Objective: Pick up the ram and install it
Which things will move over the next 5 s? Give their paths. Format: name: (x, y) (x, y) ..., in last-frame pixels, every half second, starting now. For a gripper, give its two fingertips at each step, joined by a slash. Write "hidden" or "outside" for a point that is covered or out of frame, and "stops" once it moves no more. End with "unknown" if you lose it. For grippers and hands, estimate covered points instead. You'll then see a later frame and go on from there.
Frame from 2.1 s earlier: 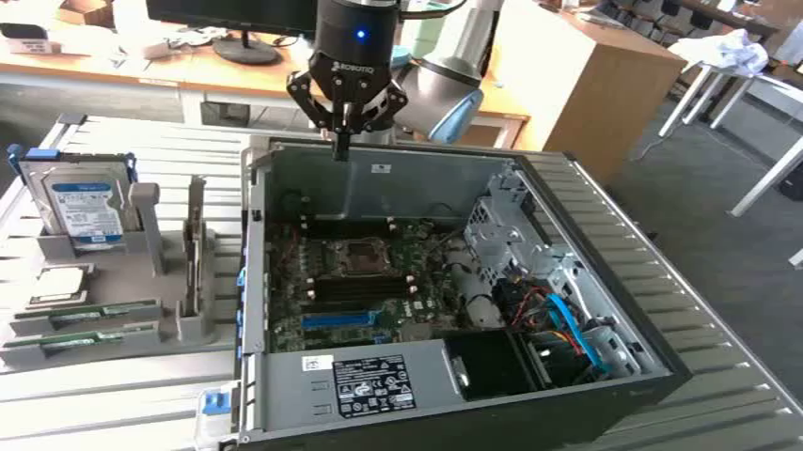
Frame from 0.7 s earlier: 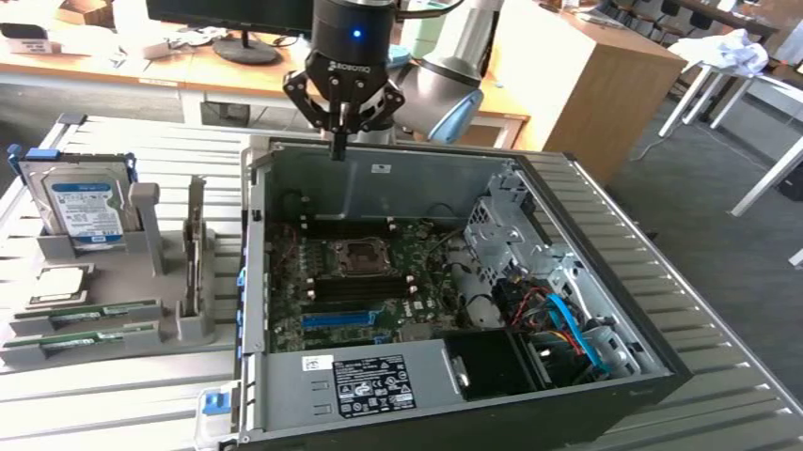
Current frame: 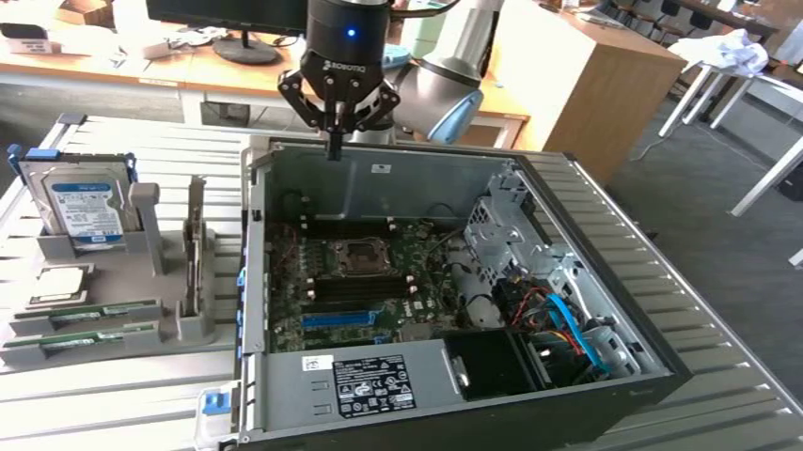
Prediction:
black Robotiq gripper: (330, 158)/(338, 158) (329, 158)/(337, 158) (328, 158)/(335, 158) (326, 158)/(333, 158) (322, 158)/(330, 158) (319, 158)/(326, 158) (314, 157)/(322, 157) (310, 157)/(318, 157) (306, 157)/(314, 157) (301, 156)/(308, 156) (296, 156)/(303, 156)

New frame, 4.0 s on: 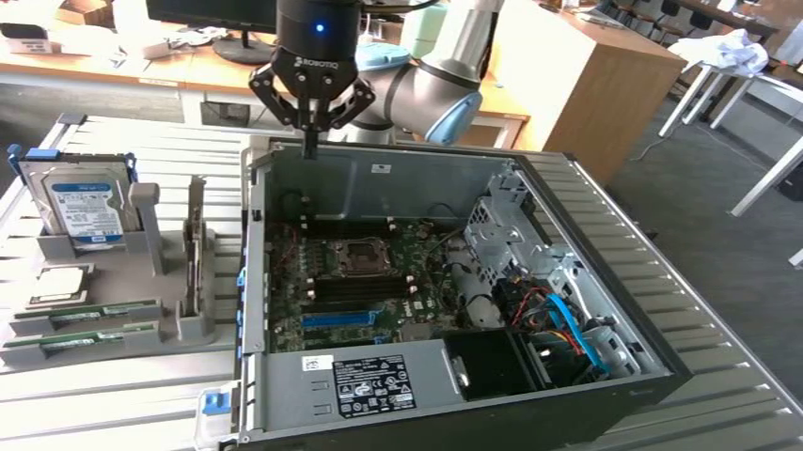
black Robotiq gripper: (306, 157)/(314, 157) (301, 156)/(308, 156) (296, 156)/(303, 156) (290, 156)/(298, 156) (284, 155)/(291, 155) (275, 154)/(282, 154) (266, 154)/(274, 154) (257, 154)/(266, 154) (250, 154)/(258, 154) (242, 154)/(249, 154) (233, 153)/(241, 154)

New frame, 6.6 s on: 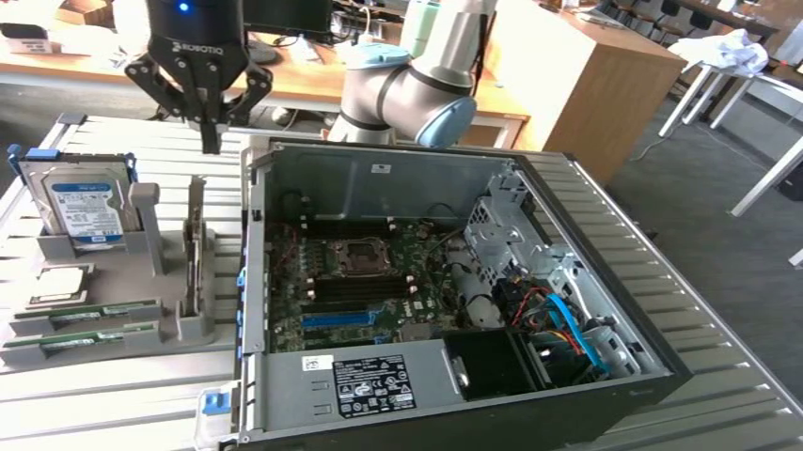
black Robotiq gripper: (207, 152)/(216, 153) (197, 151)/(206, 152) (187, 151)/(196, 151) (177, 150)/(186, 150) (164, 149)/(173, 149) (155, 149)/(163, 149) (151, 149)/(159, 149) stops

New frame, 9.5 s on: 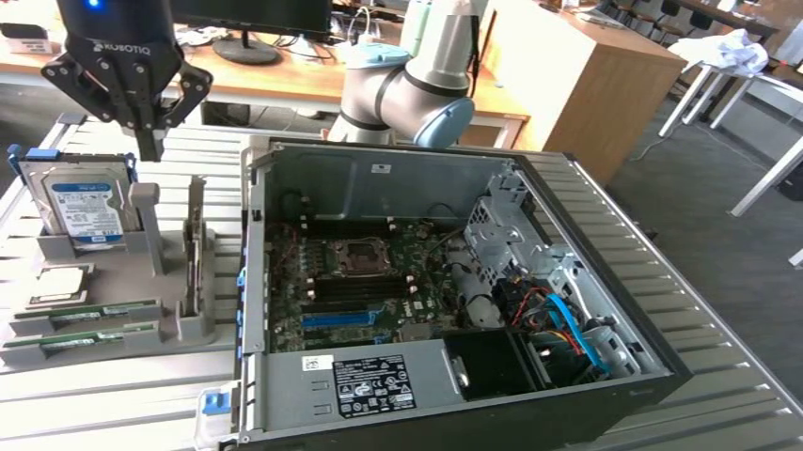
black Robotiq gripper: (146, 159)/(156, 159) (145, 160)/(155, 160) (144, 161)/(155, 161) (144, 162)/(154, 162) (144, 164)/(154, 164) (143, 166)/(153, 166) (143, 168)/(153, 168) (142, 170)/(152, 170) (141, 172)/(151, 172) stops

